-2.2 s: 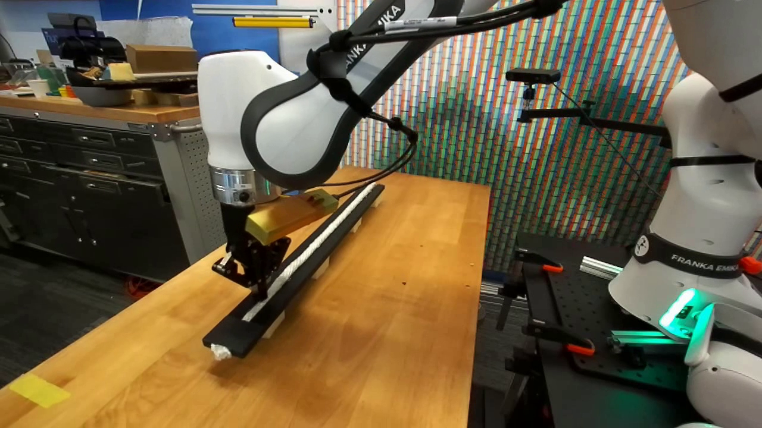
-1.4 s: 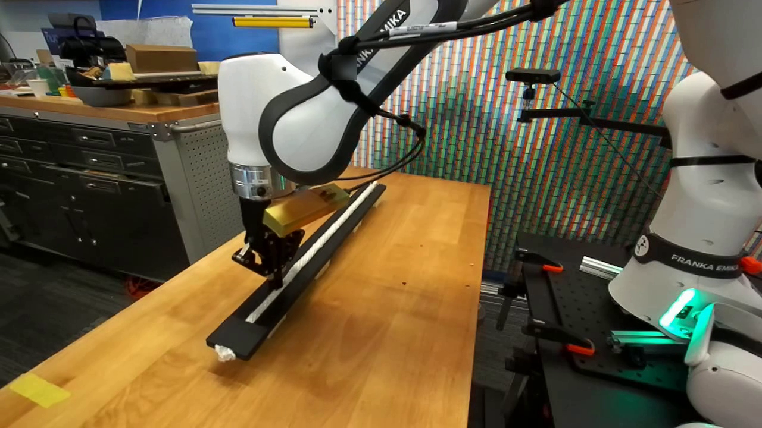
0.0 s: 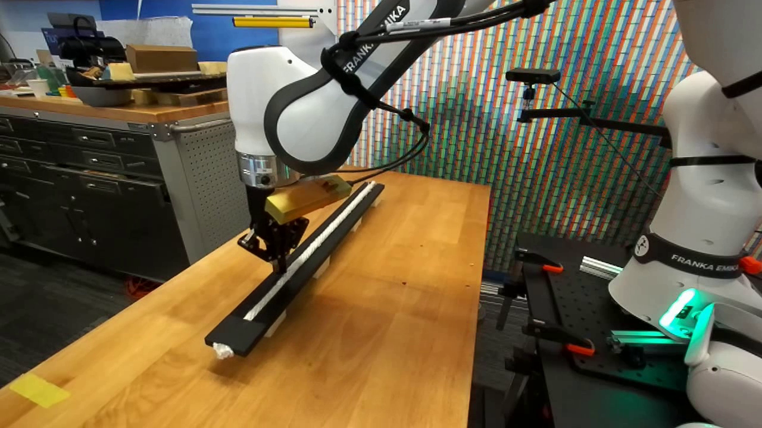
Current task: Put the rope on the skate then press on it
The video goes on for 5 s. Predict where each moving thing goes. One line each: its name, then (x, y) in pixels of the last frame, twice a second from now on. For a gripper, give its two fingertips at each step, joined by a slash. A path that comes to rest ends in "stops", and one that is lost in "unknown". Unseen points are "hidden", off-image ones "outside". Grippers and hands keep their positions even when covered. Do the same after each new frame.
gripper: (281, 272)/(281, 272) (290, 268)/(290, 268) (295, 269)/(295, 269) (294, 269)/(294, 270) (295, 268)/(294, 268) (300, 260)/(299, 261) (302, 255)/(301, 256) (306, 258)/(306, 258) (306, 258)/(305, 258) (306, 251)/(306, 251) (315, 244)/(315, 244)

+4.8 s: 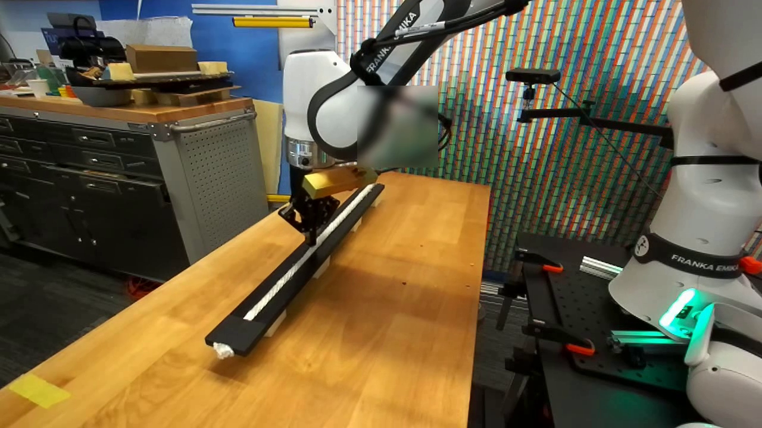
gripper: (311, 244)/(311, 244) (318, 247)/(317, 247) (316, 247)/(316, 247) (316, 245)/(316, 245) (321, 234)/(320, 234) (324, 235)/(324, 235) (322, 236)/(322, 236) (322, 236)/(321, 236) (324, 233)/(323, 233) (330, 228)/(329, 228) (329, 226)/(329, 226)

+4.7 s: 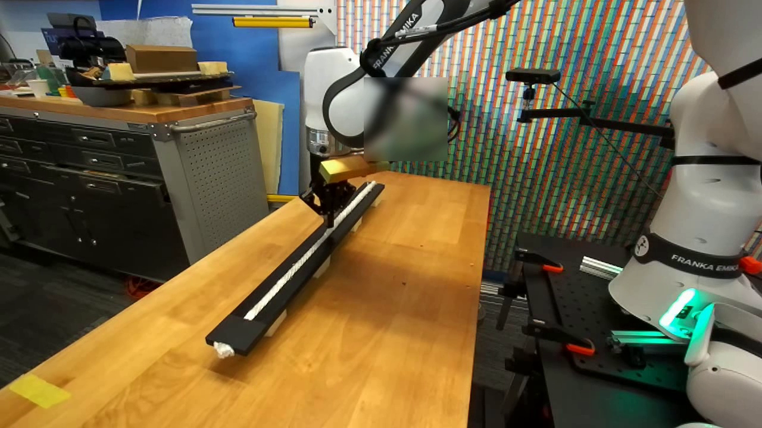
gripper: (329, 226)/(329, 226) (331, 227)/(330, 228) (332, 231)/(331, 231) (331, 230)/(331, 230) (331, 223)/(331, 223) (334, 223)/(334, 223) (333, 224)/(333, 224) (333, 224)/(333, 224) (334, 221)/(334, 221) (337, 218)/(336, 218) (342, 215)/(342, 215)

